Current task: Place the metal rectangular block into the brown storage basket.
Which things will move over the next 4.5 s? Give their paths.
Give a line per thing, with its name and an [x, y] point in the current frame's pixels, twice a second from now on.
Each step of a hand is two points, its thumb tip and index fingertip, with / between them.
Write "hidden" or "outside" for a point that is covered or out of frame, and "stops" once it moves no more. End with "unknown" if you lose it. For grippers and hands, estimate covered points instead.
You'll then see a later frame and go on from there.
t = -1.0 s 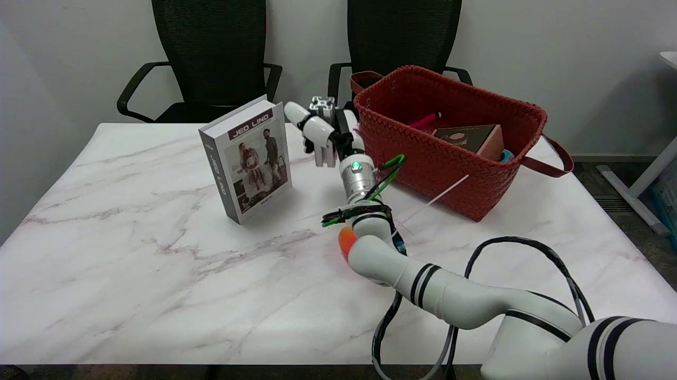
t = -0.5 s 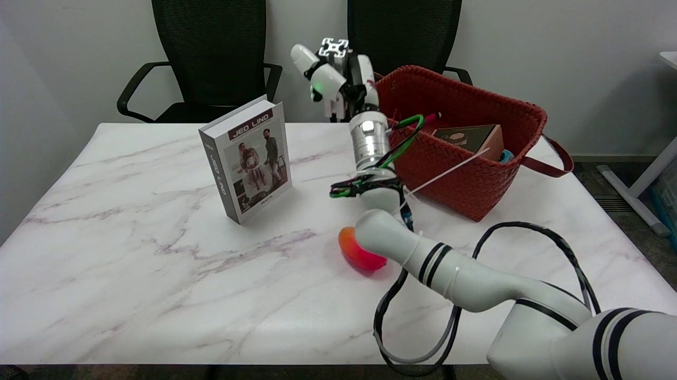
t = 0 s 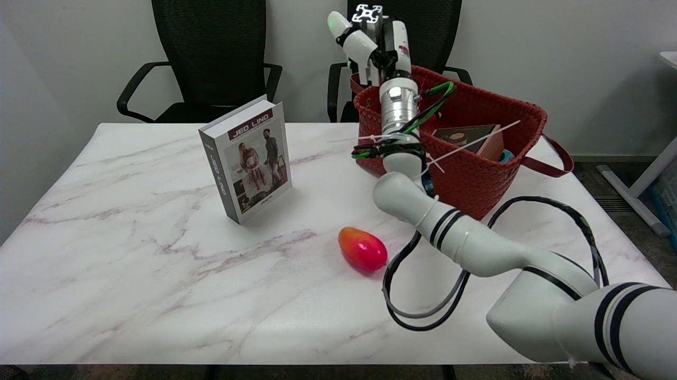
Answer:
metal rectangular block: [368, 45] [385, 61] [397, 83] [405, 100] [407, 109] [404, 131] [404, 131] hidden hidden hidden
white five-fingered robot hand: [333, 17]/[385, 19] [351, 37]/[400, 37] [367, 60]/[411, 60] [375, 75]/[410, 71] [370, 74]/[425, 58] [352, 52]/[425, 8] [324, 50]/[410, 0] [305, 72]/[389, 0] [303, 108]/[381, 0] [315, 139]/[350, 40]

